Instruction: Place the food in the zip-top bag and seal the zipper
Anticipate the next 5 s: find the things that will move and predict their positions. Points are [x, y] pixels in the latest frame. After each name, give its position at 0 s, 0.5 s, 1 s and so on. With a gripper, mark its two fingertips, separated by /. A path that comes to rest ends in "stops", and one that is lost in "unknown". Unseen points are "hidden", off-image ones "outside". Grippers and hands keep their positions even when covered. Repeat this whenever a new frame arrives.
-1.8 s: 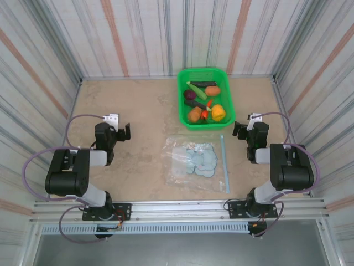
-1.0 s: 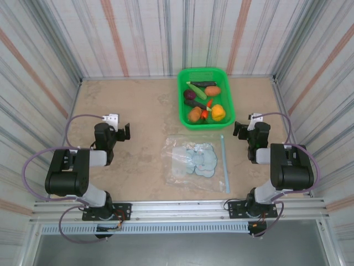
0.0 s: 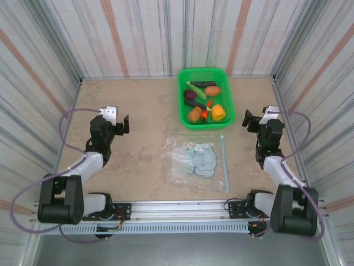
clear zip-top bag: [196, 163] [196, 163] [196, 163] [197, 163] [190, 163] [182, 160] [181, 160] [181, 160] [179, 159] stops
robot's left gripper: [108, 114]/[128, 116] [130, 109]/[153, 117] [140, 146]/[160, 150] [177, 161]/[179, 162] [161, 160]/[161, 160] [154, 148]/[156, 148] [161, 138]/[163, 139] [163, 148]/[166, 149] [168, 151]/[172, 153] [180, 153]/[191, 157] [192, 150]/[204, 156]
robot's right gripper: [247, 111]/[266, 114] [212, 119]/[232, 114] [219, 148]/[238, 149] [225, 155]/[234, 160] [217, 154]/[226, 159] [213, 156]/[219, 158] [209, 147]/[213, 150] [211, 146]/[213, 149] [209, 146]/[209, 146] [205, 145]/[205, 145] [207, 142]/[207, 142]

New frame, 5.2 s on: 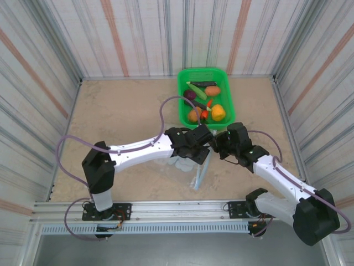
clear zip-top bag: [179, 156] [180, 155] [172, 151] [165, 142] [159, 133] [154, 126] [156, 129] [155, 128] [149, 125] [143, 125] [144, 126]
green plastic basket: [206, 99] [206, 99] [206, 99] [206, 99] [206, 99] [206, 99] [206, 99] [206, 99] [206, 99] [207, 105] [211, 119]
brown potato: [195, 115] [195, 115] [195, 115] [195, 115] [195, 115] [195, 115] hidden hidden [195, 115] [195, 120] [196, 135]
reddish-orange potato: [212, 91] [212, 91] [212, 91] [212, 91] [212, 91] [212, 91] [212, 91] [212, 91] [212, 91] [214, 96] [217, 108]
purple onion: [189, 95] [189, 95] [189, 95] hidden hidden hidden [189, 95] [189, 95] hidden [190, 100] [193, 113]
dark eggplant: [197, 105] [197, 105] [197, 105] hidden hidden hidden hidden hidden hidden [198, 110] [201, 124]
slender dark eggplant: [202, 84] [202, 84] [202, 84] [202, 84] [202, 84] [202, 84] [202, 84] [202, 84] [202, 84] [203, 89] [206, 102]
green cucumber: [197, 91] [197, 91] [197, 91] [197, 91] [197, 91] [197, 91] [197, 91] [197, 91] hidden [199, 97] [201, 110]
orange carrot: [206, 110] [206, 110] [206, 110] hidden hidden hidden [206, 110] [206, 110] hidden [208, 116] [211, 130]
robot's left gripper: [194, 150]/[204, 156] [197, 152]/[198, 153] [183, 145]/[183, 145] [158, 134]/[158, 134] [149, 119]/[150, 119] [155, 117]/[155, 117] [151, 110]/[151, 110] [149, 113]/[150, 113] [147, 112]/[147, 112] [142, 113]/[142, 113] [141, 113]/[141, 113]
robot's right gripper: [209, 141]/[209, 141] [209, 141]/[209, 141] [198, 122]/[203, 132] [186, 121]/[188, 122] [173, 122]/[173, 122] [160, 124]/[160, 124] [161, 127]/[177, 128] [159, 122]/[169, 123] [177, 109]/[177, 109] [206, 117]/[206, 117] [212, 140]/[212, 140]

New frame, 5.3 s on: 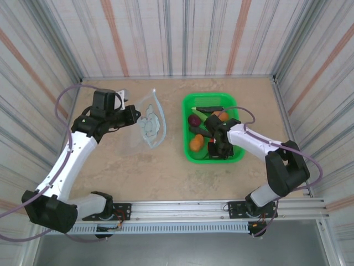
clear zip-top bag: [144, 126] [147, 129] [150, 131] [152, 129] [154, 128] [156, 126] [158, 126] [161, 127] stops
brown potato: [196, 143] [197, 147] [198, 149] [199, 141] [183, 135] [155, 136] [146, 137] stops
yellow bell pepper: hidden [226, 142] [226, 142] [226, 142] [226, 142] [226, 142] [226, 142] [226, 142] [225, 142] [225, 136] [204, 117]
robot's left gripper: [140, 114]/[140, 114] [144, 119]/[144, 119] [150, 119]/[150, 119] [154, 119]/[154, 119] [157, 118]/[157, 118] [158, 115]/[158, 115] stops
robot's right gripper: [217, 158]/[217, 158] [196, 140]/[209, 142] [193, 145]/[205, 147] [197, 141]/[205, 143] [181, 120]/[190, 120] [162, 122]/[178, 122] [189, 117]/[202, 119] [217, 137]/[232, 139] [219, 138]/[234, 139] [220, 138]/[232, 139] [208, 117]/[220, 119]

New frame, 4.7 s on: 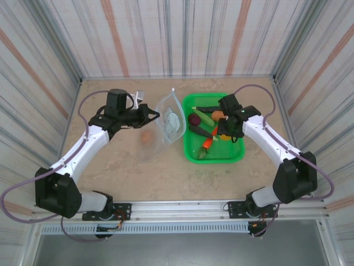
brown potato: [147, 137] [147, 137] [151, 134] [155, 131] stops
yellow bell pepper: [226, 132] [190, 108] [169, 124] [149, 141] [145, 143] stops
reddish-orange potato: [220, 116] [220, 116] hidden hidden hidden [220, 116] [220, 118] [220, 120] [220, 122] [219, 125] [219, 128]
robot's left gripper: [159, 115]/[159, 115] [159, 115]/[159, 115] [154, 109]/[154, 109] stops
robot's right gripper: [221, 131]/[233, 132] [187, 108]/[198, 109] [161, 118]/[172, 119] [153, 126]/[169, 126] [166, 118]/[179, 118] [201, 110]/[215, 112] [209, 111]/[225, 113] [204, 105]/[220, 107] [206, 114]/[222, 116] [211, 123]/[224, 126] [212, 125]/[224, 128]

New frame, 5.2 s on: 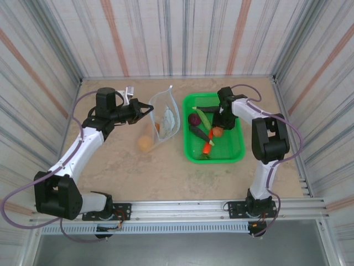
clear zip-top bag: [159, 121] [161, 124] [162, 127] [164, 130] [166, 130] [164, 128] [161, 126] [157, 126] stops
brown potato: [153, 129] [156, 132] [159, 135] [162, 139] [160, 138] [156, 136] [155, 135] [148, 135] stops
yellow bell pepper: [145, 143] [149, 147] [153, 151] [157, 156] [158, 155] [152, 152] [151, 151] [143, 151] stops
reddish-orange potato: [218, 129] [200, 125] [181, 122] [163, 118] [165, 125] [161, 124] [158, 123] [150, 123] stops
robot's left gripper: [152, 108]/[152, 108] [153, 111]/[153, 111] [150, 115]/[150, 115] [150, 115]/[150, 115] [153, 112]/[153, 112] [153, 109]/[153, 109] [151, 111]/[151, 111] [143, 110]/[143, 110] [148, 111]/[148, 111] [149, 110]/[149, 110] [150, 111]/[150, 111]
robot's right gripper: [214, 126]/[222, 128] [212, 103]/[221, 105] [167, 106]/[177, 105] [156, 112]/[166, 111] [154, 112]/[171, 110] [155, 109]/[170, 107] [167, 106]/[174, 105] [189, 117]/[200, 117] [196, 124]/[207, 125] [190, 119]/[202, 120] [194, 121]/[203, 122]

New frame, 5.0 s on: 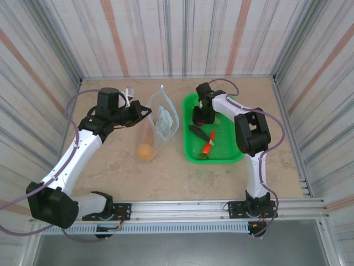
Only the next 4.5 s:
brown potato: [148, 135] [150, 135] [152, 134] [152, 134] [152, 135] [155, 135] stops
reddish-orange potato: [151, 123] [153, 123] [155, 123] [156, 123] [158, 123] [159, 124] stops
purple onion: [199, 120] [183, 114] [167, 108] [165, 130] [157, 141] [158, 144] stops
dark eggplant: [201, 135] [201, 135] [201, 135] [201, 135] [201, 135] [201, 135] [201, 134] [201, 134] [199, 123] [199, 97]
robot's right gripper: [194, 120]/[203, 122] [196, 102]/[206, 103] [162, 111]/[173, 108] [158, 126]/[171, 122] [163, 115]/[175, 113] [200, 115]/[211, 114] [194, 133]/[205, 130] [194, 131]/[203, 129] [201, 126]/[206, 126] [199, 90]/[204, 91]

